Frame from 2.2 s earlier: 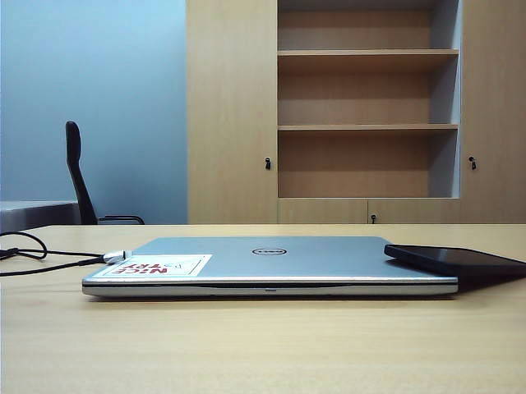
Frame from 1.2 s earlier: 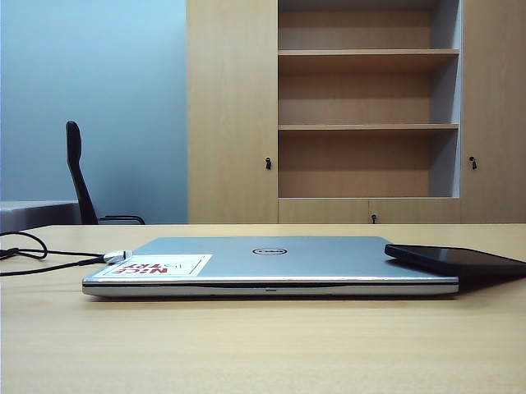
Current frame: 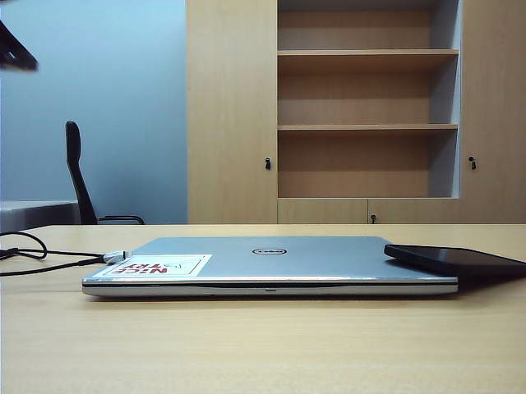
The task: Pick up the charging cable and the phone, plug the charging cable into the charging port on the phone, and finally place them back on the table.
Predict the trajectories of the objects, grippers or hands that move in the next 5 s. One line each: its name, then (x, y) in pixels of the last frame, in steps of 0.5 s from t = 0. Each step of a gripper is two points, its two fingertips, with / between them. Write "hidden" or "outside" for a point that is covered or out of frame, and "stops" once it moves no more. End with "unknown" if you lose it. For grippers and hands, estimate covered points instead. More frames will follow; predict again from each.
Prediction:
black charging cable with silver plug: (62, 259) (62, 259) (62, 259) (62, 259) (62, 259) (62, 259) (62, 259) (62, 259) (62, 254) (49, 215) (74, 210)
robot's left gripper: (34, 67)/(38, 67) (55, 141)/(58, 142) (56, 208)/(59, 210) (47, 213)/(64, 229) (65, 209)/(81, 234) (72, 229)/(82, 257) (80, 249)/(90, 279) (90, 256)/(101, 284) (94, 264)/(96, 267) (88, 195)/(92, 195) (142, 183)/(146, 182)

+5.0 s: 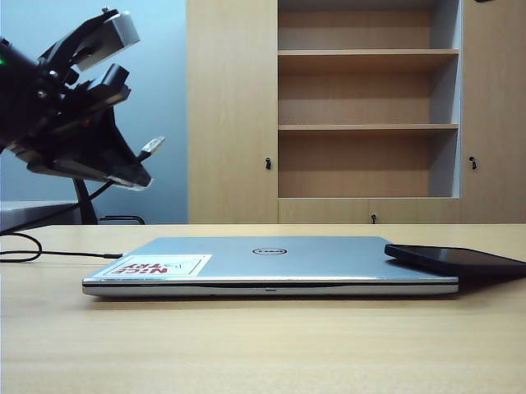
black charging cable with silver plug: (74, 210) (71, 230) (69, 239) stops
black smartphone: (457, 260) (457, 260) (457, 260) (457, 260) (457, 260) (457, 260) (457, 260) (458, 260) (459, 260) (450, 254) (436, 243)
robot's left gripper: (142, 182)/(146, 181) (123, 226)/(127, 226) (123, 226)/(127, 226) (123, 226)/(127, 226) (124, 224)/(128, 224) stops
robot's right gripper: outside outside (473, 159)/outside (474, 186)/outside (460, 219)/(523, 282) (446, 230)/(501, 294) (440, 230)/(491, 293) (443, 228)/(493, 290) (454, 244)/(489, 287) (459, 252)/(487, 284) (462, 247)/(471, 258)

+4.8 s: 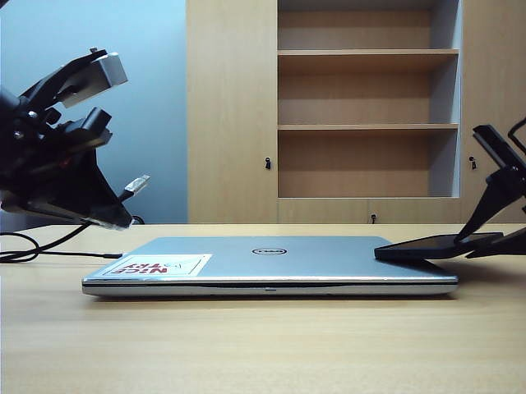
black smartphone: (438, 246) (433, 239) (437, 225) (487, 176) (501, 201) (503, 249) (502, 257) (501, 257) (501, 257) (501, 257) (490, 227)
robot's right gripper: (462, 249)/(473, 262) (459, 238)/(463, 243) (461, 212)/(465, 216) (500, 144)/(506, 147) outside outside outside (516, 226)/outside (518, 241)/outside (519, 266)/outside (506, 227)/(512, 227)

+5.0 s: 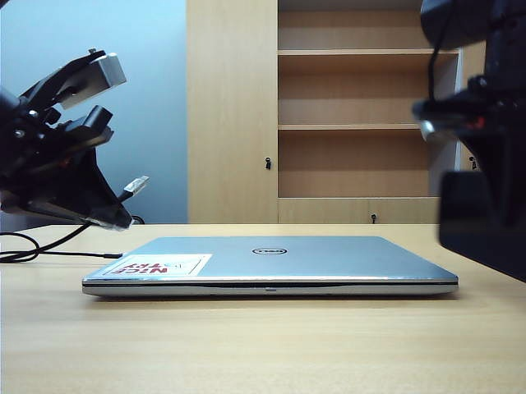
black charging cable with silver plug: (71, 236) (104, 282) (123, 303) (134, 300) (146, 300) (150, 299) (150, 299) (150, 299) (151, 298) (151, 295) (151, 292)
black smartphone: (489, 225) (361, 166) (316, 174) (302, 180) (284, 192) (279, 195) (276, 194) (268, 191) (269, 184) stops
robot's left gripper: (126, 223)/(130, 223) (174, 271)/(178, 271) (201, 285)/(207, 283) (227, 282)/(233, 279) (248, 276)/(254, 272) (250, 274)/(256, 269) (250, 274)/(256, 269) (250, 273)/(256, 269) (253, 270)/(258, 266) (255, 266)/(261, 262) (256, 263)/(262, 258)
robot's right gripper: (498, 224)/(504, 224) (347, 160)/(351, 164) (310, 174)/(313, 179) (293, 166)/(296, 171) (288, 183)/(291, 188) (284, 186)/(287, 192) (281, 186)/(284, 191) (270, 185)/(273, 190) (267, 182)/(270, 187) (269, 179)/(271, 185) (271, 180)/(274, 186)

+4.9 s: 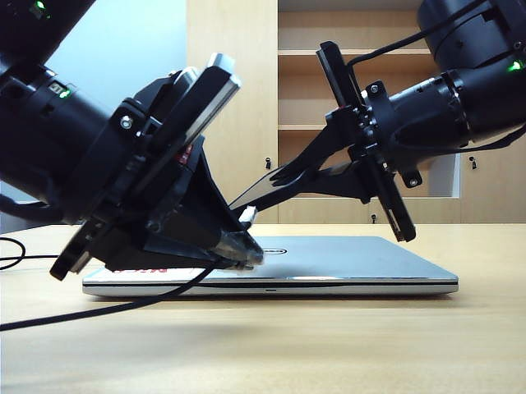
black smartphone: (272, 188) (276, 181) (275, 181) (274, 181) (274, 181) (275, 182) (276, 182) (284, 186) (285, 181) (278, 180) (280, 182)
robot's right gripper: (271, 180)/(274, 186) (275, 174)/(278, 180) (273, 173)/(276, 178) (272, 173)/(274, 179) (272, 173)/(274, 179) (273, 174)/(275, 180) (275, 176)/(277, 181) (287, 177)/(290, 183) (287, 174)/(289, 179) (276, 170)/(278, 176) (276, 170)/(278, 176)

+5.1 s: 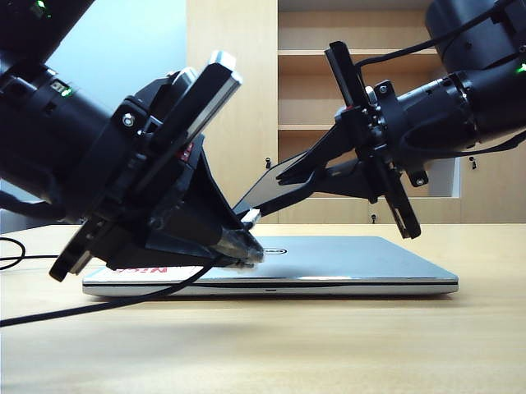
black smartphone: (280, 183) (281, 185) (280, 185) (280, 181) (275, 175) (268, 172) (270, 173) (271, 176) (275, 181) (280, 183) (281, 185)
robot's left gripper: (256, 262)/(262, 257) (256, 261)/(262, 257) (256, 261)/(262, 256) (256, 261)/(262, 256) (259, 256)/(264, 251) (258, 260)/(263, 255) (257, 266)/(263, 261) (257, 268)/(263, 263) (259, 264)/(265, 259) (261, 257)/(267, 252) (262, 251)/(268, 246)
robot's right gripper: (277, 178)/(280, 184) (279, 179)/(281, 185) (279, 178)/(281, 184) (279, 178)/(281, 184) (277, 170)/(279, 175) (265, 167)/(267, 172) (262, 166)/(264, 172) (265, 177)/(268, 183) (266, 177)/(268, 183) (273, 180)/(276, 186) (277, 183)/(280, 188)

